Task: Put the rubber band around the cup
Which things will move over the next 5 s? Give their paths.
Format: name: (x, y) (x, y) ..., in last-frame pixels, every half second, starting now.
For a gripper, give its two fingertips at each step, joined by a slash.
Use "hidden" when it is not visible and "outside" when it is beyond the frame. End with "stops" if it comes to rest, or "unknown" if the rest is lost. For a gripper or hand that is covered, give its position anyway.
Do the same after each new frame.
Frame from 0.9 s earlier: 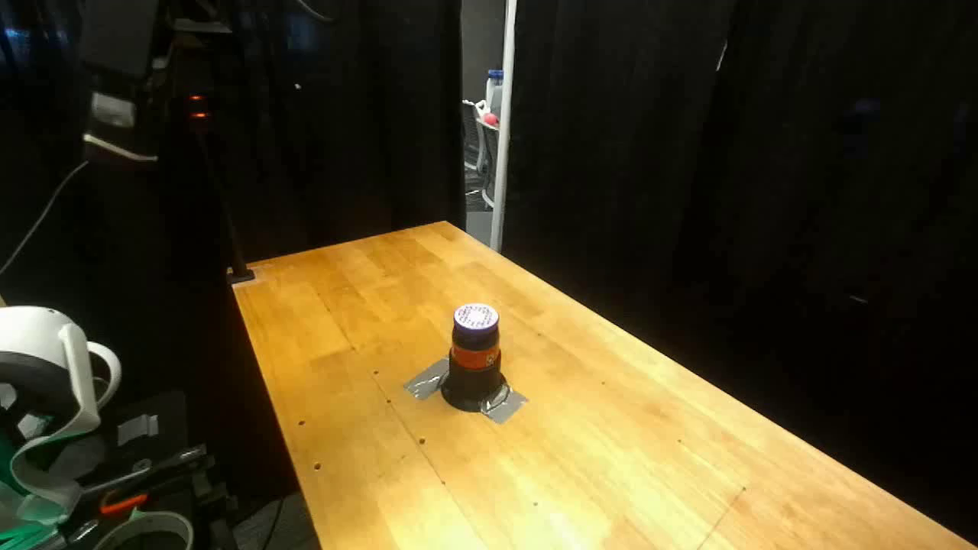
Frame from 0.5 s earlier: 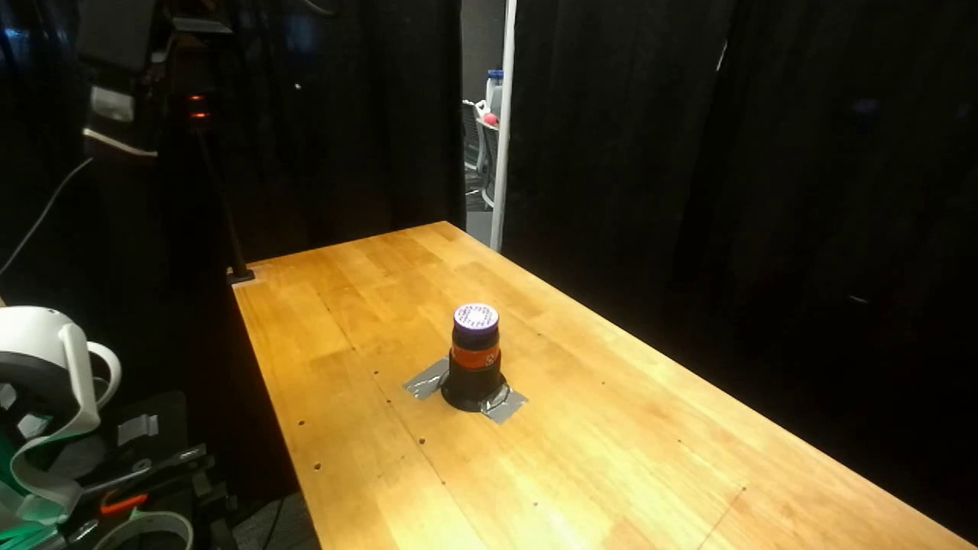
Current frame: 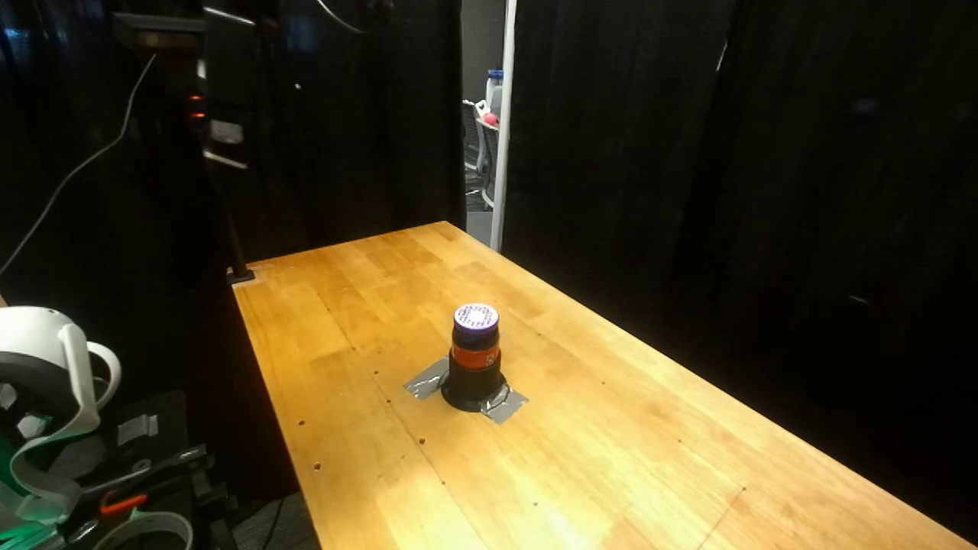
thin beige rubber band: (225, 159) (376, 210) (446, 258) (488, 294) (491, 309) (473, 313) (466, 320) (463, 328) (457, 330) (442, 342) (442, 339)
gripper: (229, 174)/(226, 164) (393, 225)/(369, 204) (465, 270)/(443, 248) (503, 308)/(481, 286) (512, 330)/(492, 307) (483, 332)/(463, 306) (471, 336)/(450, 305) (467, 355)/(449, 321) (463, 350)/(447, 315) (446, 360)/(434, 324) (441, 358)/(437, 340)

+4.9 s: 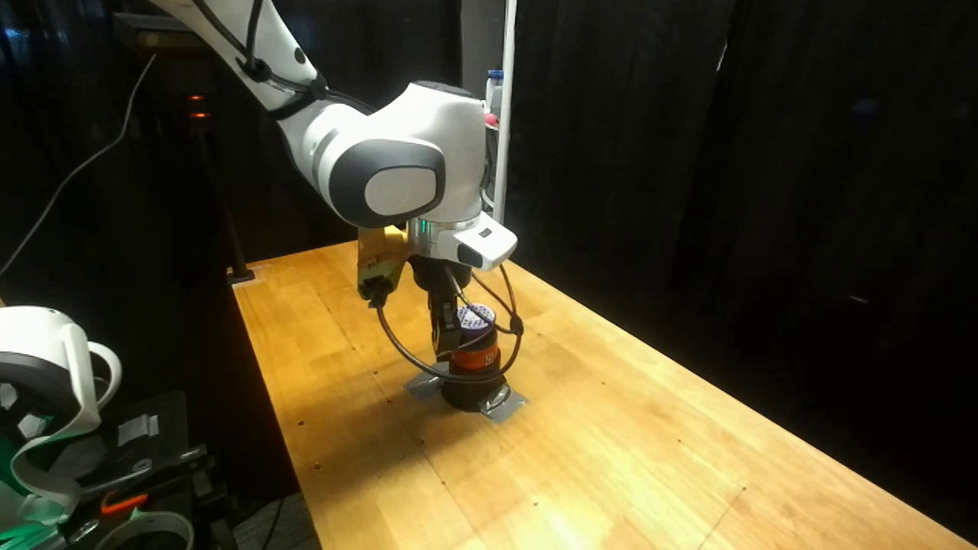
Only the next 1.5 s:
thin beige rubber band: (442, 341) (445, 330) (453, 322) (463, 318)
gripper: (443, 358)/(438, 338) (438, 341)/(437, 338) (455, 338)/(454, 334) (464, 317)/(461, 312)

